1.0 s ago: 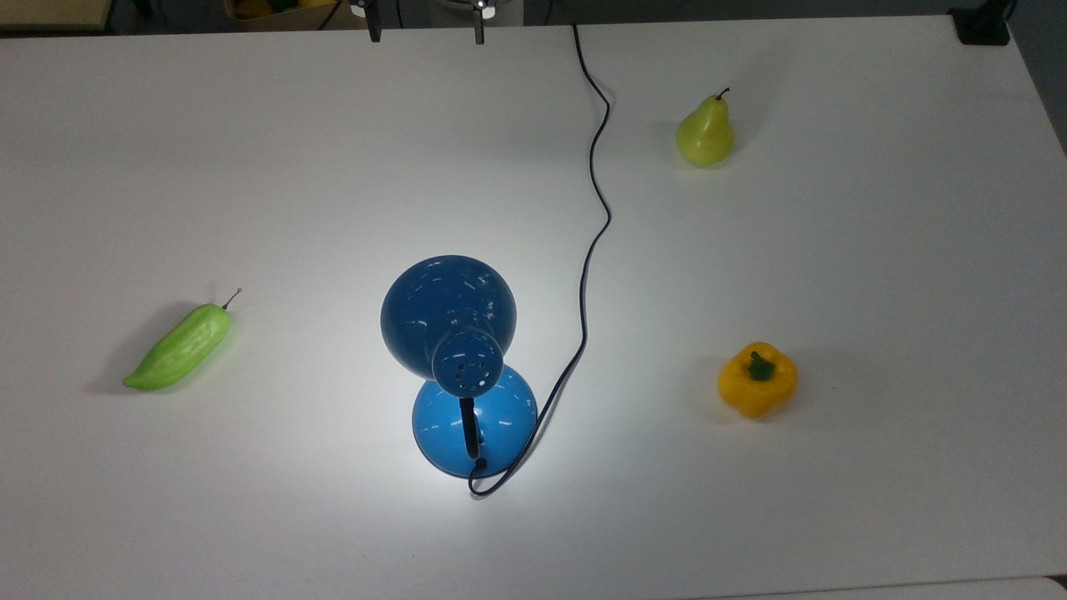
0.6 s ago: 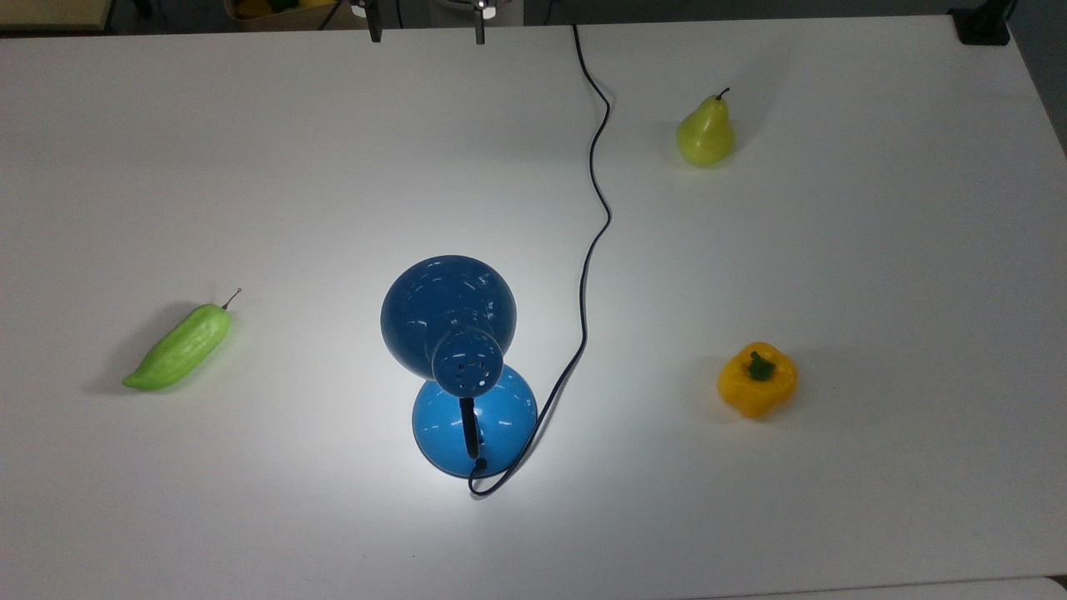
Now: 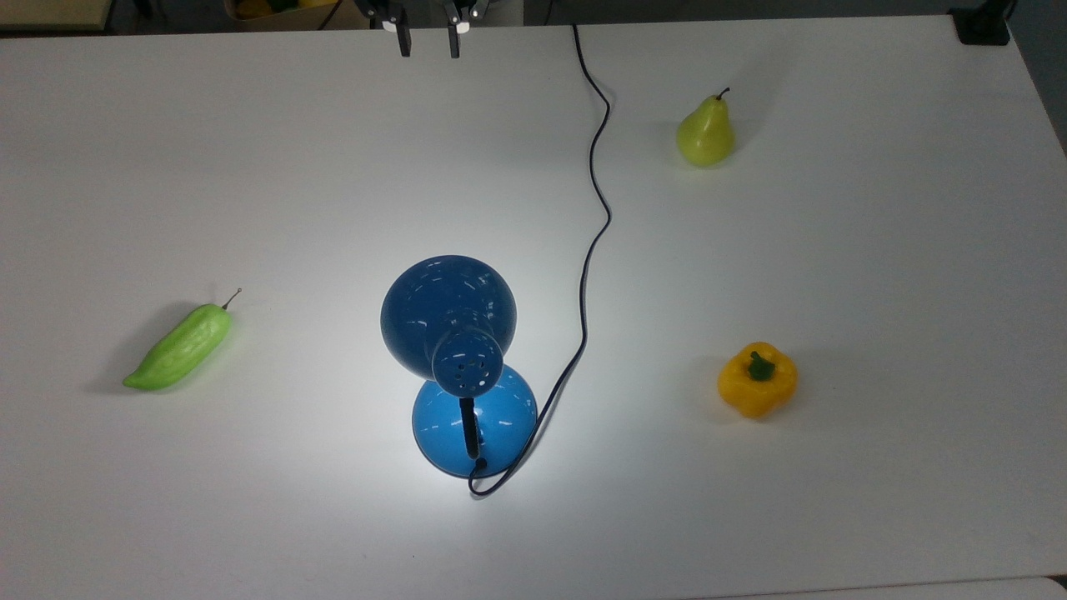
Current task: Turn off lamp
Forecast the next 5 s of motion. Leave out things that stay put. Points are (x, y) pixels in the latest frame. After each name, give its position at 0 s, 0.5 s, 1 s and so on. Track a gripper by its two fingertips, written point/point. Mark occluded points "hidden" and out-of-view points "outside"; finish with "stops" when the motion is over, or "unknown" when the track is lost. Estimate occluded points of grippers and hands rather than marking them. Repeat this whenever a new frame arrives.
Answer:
black two-finger robot gripper: (405, 55)/(455, 57) (440, 66)/(450, 66) (442, 95)/(452, 95) (445, 189)/(453, 189) (447, 266)/(455, 266) (450, 324)/(458, 324) (452, 355)/(460, 355) (455, 368)/(463, 368) (460, 373)/(468, 373) stops

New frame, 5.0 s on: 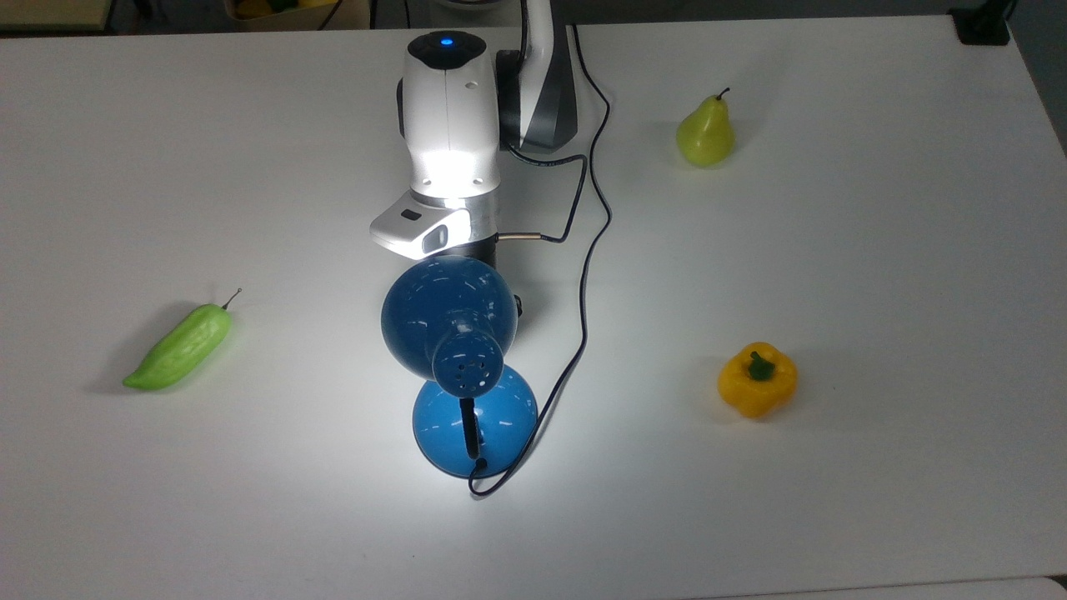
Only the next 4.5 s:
black two-finger robot gripper: (465, 373)/(473, 373) (470, 373)/(478, 373) (472, 374)/(480, 374) (472, 376)/(480, 376) (471, 374)/(479, 374) (467, 355)/(476, 355) (454, 281)/(475, 280) (429, 177)/(485, 173) outside outside

